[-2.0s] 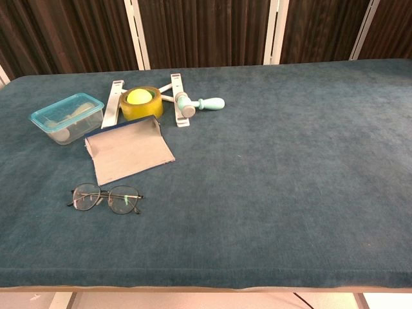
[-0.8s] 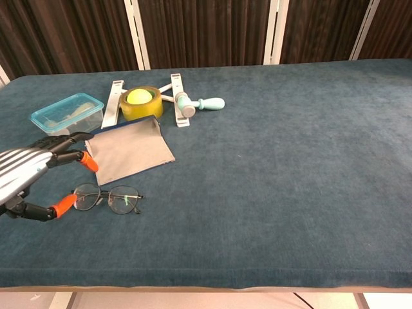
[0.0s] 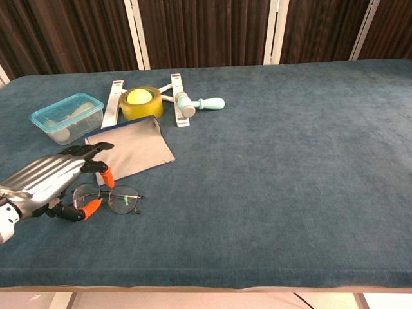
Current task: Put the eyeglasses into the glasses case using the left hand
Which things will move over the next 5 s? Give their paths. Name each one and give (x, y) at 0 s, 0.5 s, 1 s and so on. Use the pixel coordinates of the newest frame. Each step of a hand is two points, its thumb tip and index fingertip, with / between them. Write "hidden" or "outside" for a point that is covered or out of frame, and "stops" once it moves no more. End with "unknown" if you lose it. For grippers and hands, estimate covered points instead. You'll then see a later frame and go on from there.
wire-frame eyeglasses: (106, 199) (103, 202) (100, 202) (105, 165) (124, 146) (132, 138) (125, 137) (119, 136) stops
left robot hand: (100, 201)/(112, 187) (102, 203)/(103, 198) (100, 198)/(100, 194) (104, 162)/(103, 158) (124, 144)/(122, 140) (132, 135)/(130, 132) (125, 134)/(123, 131) (119, 133)/(117, 129) (119, 133)/(118, 130) (117, 131)/(118, 126) (125, 134)/(129, 100)

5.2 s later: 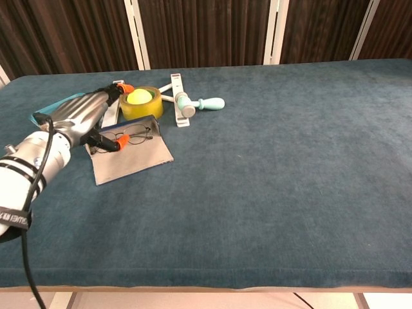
wire-frame eyeglasses: (121, 138) (121, 138) (121, 138) (121, 138) (120, 137) (119, 134) (118, 131) (119, 132) (120, 133) hidden hidden
blue folding glasses case: (127, 149) (127, 149) (127, 149) (127, 149) (126, 148) (123, 143) (120, 136) (122, 136) (122, 141) (115, 147) (116, 150)
left robot hand: (127, 136)/(133, 89) (129, 175)/(140, 142) (129, 177)/(137, 151) (127, 178)/(133, 154) (124, 178)/(130, 156) (118, 169)/(123, 151) (111, 157)/(116, 145) (110, 149)/(114, 139) (106, 142)/(111, 132) (91, 133)/(96, 125) (96, 135)/(99, 129)

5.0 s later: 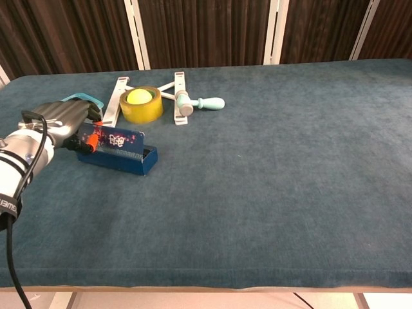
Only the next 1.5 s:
left robot hand: (96, 135)/(99, 129) (100, 136)/(104, 129) (106, 138)/(111, 114) (89, 126)/(97, 79)

